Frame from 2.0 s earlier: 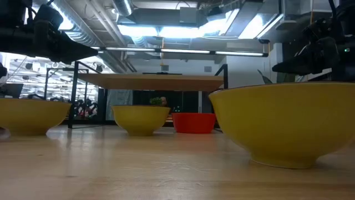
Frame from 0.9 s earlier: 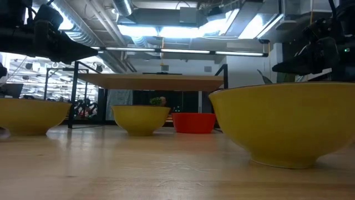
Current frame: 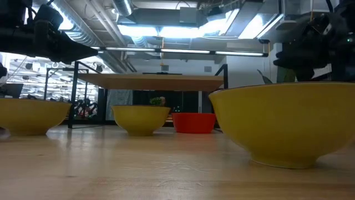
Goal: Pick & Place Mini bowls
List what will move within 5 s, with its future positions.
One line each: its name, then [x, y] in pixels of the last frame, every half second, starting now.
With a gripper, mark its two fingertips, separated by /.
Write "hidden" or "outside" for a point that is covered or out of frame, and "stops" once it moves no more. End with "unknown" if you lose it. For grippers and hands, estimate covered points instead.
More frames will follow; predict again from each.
robot's right gripper: [274, 56]/[272, 63] [276, 24]/[272, 33] outside/[275, 6] outside/[245, 2] outside/[236, 1] [241, 33]/[239, 37] [247, 53]/[245, 55] [254, 73]/[252, 73] [259, 86]/[258, 85] [260, 101]/[260, 100] [259, 110]/[259, 109]

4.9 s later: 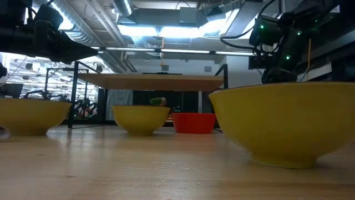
robot's right gripper: [259, 109]/[259, 108] [258, 114]/[258, 113] [257, 114]/[257, 113] [257, 114]/[257, 113] [259, 116]/[259, 115] [260, 119]/[261, 118] [260, 119]/[260, 119] [259, 119]/[259, 119] [260, 120]/[260, 120] [267, 121]/[268, 121] [272, 115]/[272, 115]

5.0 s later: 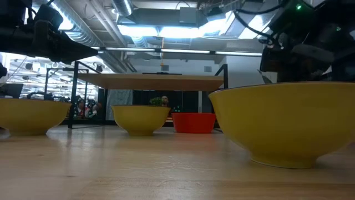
red mini bowl: hidden hidden [246, 63] [234, 42] [223, 21] [211, 1] [202, 1] [192, 2] [192, 10] [197, 23] [202, 37]
robot's right gripper: [272, 115]/[272, 115] [264, 83]/[264, 83] [247, 36]/[247, 36] [234, 3]/[234, 3] outside outside outside outside outside [187, 14]/[187, 14] [197, 31]/[197, 31]

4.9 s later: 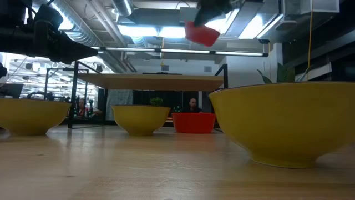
red mini bowl: [202, 34] [202, 50] [202, 66] [195, 73] [190, 74] [190, 73] [194, 72] stops
robot's right gripper: [196, 28]/[196, 28] [199, 39]/[199, 39] [194, 61]/[194, 61] [188, 69]/[188, 69] [183, 69]/[183, 69] [186, 70]/[186, 70] [191, 65]/[191, 65] [190, 65]/[191, 66] [186, 51]/[188, 54] [182, 28]/[182, 34] [187, 11]/[184, 20]

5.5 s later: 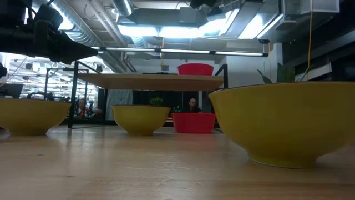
robot's right gripper: outside/[191, 6] outside outside outside outside outside outside outside outside outside outside

